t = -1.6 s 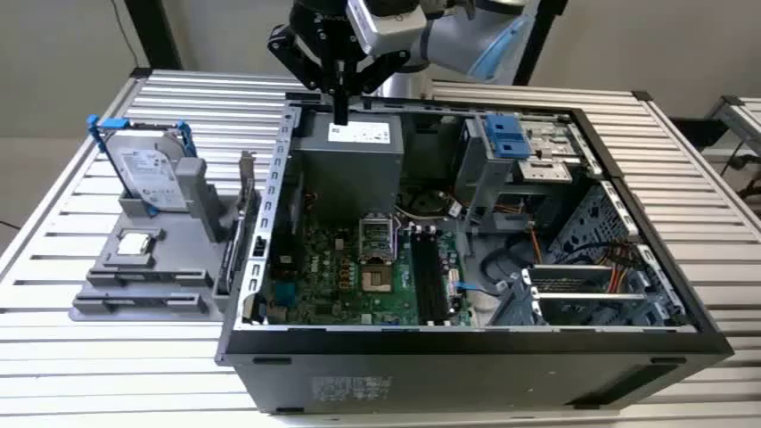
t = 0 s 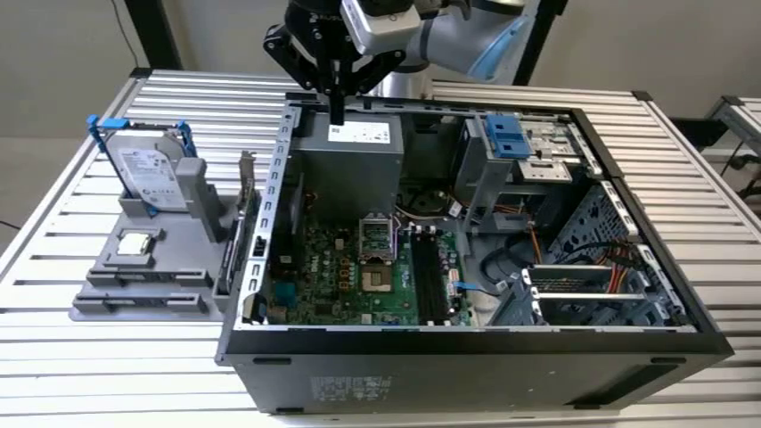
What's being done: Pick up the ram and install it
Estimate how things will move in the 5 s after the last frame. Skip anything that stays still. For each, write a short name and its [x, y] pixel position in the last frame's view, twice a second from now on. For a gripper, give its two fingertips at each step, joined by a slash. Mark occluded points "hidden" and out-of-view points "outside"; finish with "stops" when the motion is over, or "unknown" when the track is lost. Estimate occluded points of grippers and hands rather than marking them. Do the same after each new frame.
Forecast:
gripper: [340, 120]/[340, 120] [332, 119]/[332, 119] [325, 119]/[325, 119] [317, 119]/[317, 119] [310, 119]/[310, 119] [304, 118]/[304, 118] [296, 118]/[296, 118] [288, 118]/[288, 118] [280, 117]/[280, 117] [272, 117]/[272, 117] [263, 117]/[263, 117]

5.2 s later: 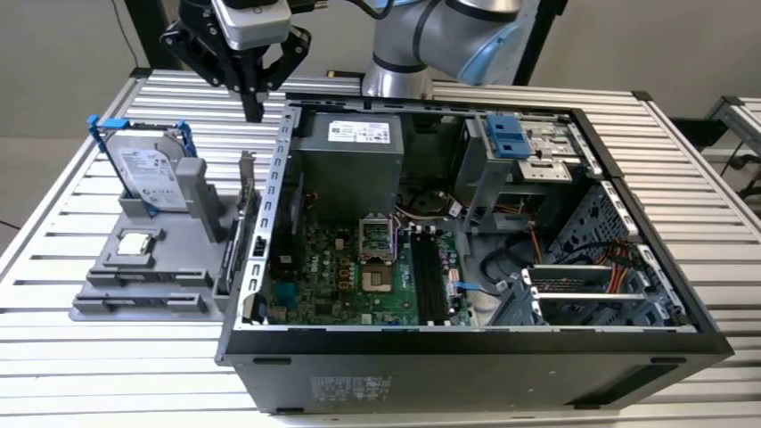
gripper: [259, 117]/[259, 117] [249, 116]/[249, 116] [238, 116]/[238, 116] [225, 116]/[225, 116] [211, 115]/[211, 115] [198, 115]/[198, 115] [185, 114]/[185, 114] [172, 114]/[172, 114] [159, 113]/[159, 113] [148, 113]/[148, 113] [141, 113]/[141, 113]

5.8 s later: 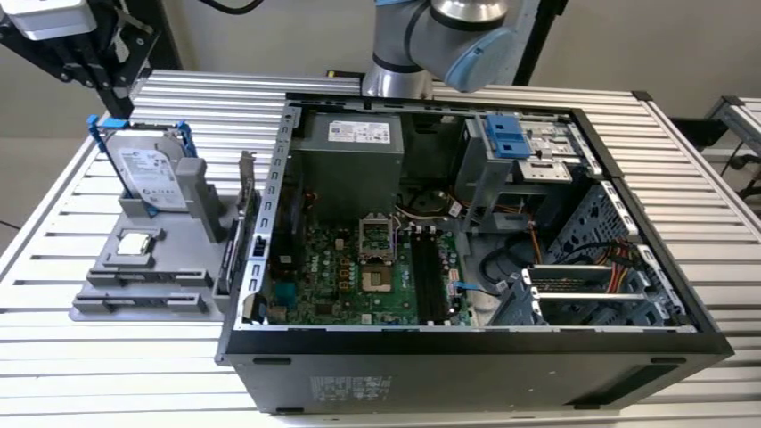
gripper: [126, 112]/[126, 112] [116, 112]/[116, 112] [105, 111]/[105, 111] [102, 111]/[102, 111] [100, 113]/[100, 113] [96, 119]/[96, 119] [92, 125]/[92, 125] [87, 133]/[87, 133] [83, 140]/[83, 140] [79, 146]/[79, 146] [73, 154]/[73, 154]

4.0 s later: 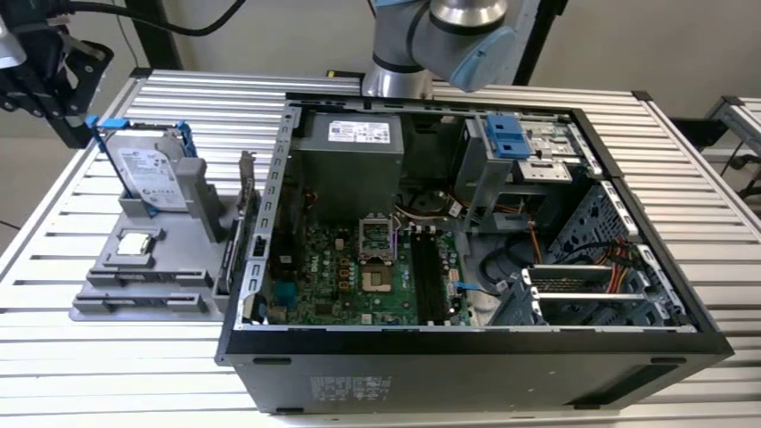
gripper: [83, 140]/[83, 140] [79, 146]/[79, 146] [73, 154]/[73, 154] [68, 163]/[68, 163] [65, 167]/[65, 167] stops

